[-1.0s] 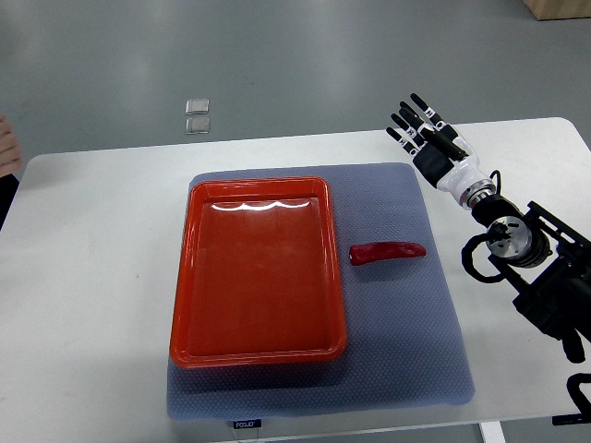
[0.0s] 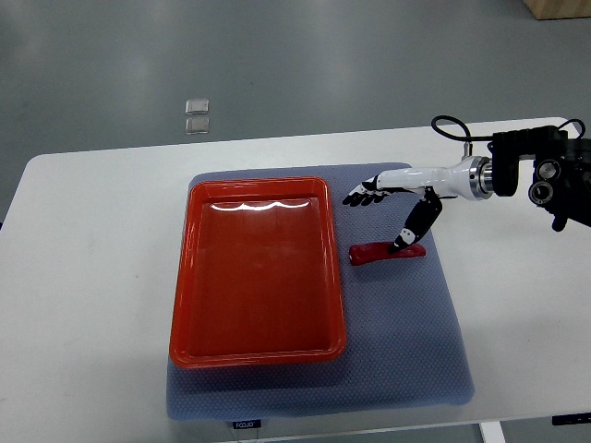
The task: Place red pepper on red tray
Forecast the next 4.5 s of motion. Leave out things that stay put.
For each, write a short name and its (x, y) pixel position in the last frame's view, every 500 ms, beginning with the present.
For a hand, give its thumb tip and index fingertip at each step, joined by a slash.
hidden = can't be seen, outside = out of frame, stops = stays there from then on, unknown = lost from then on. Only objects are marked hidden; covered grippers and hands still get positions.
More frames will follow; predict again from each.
red pepper: (386, 252) (386, 252) (387, 252) (394, 243) (376, 198) (308, 195) (245, 248) (249, 253) (253, 258) (254, 259)
white and black robot hand: (392, 249)/(345, 202) (394, 272)/(355, 224) (394, 271)/(362, 230) (395, 254)/(375, 235) (379, 210)/(358, 191) (312, 205)/(290, 189) (250, 255)/(228, 240) (250, 224)/(228, 186) (251, 193)/(228, 132) (280, 96)/(290, 44)

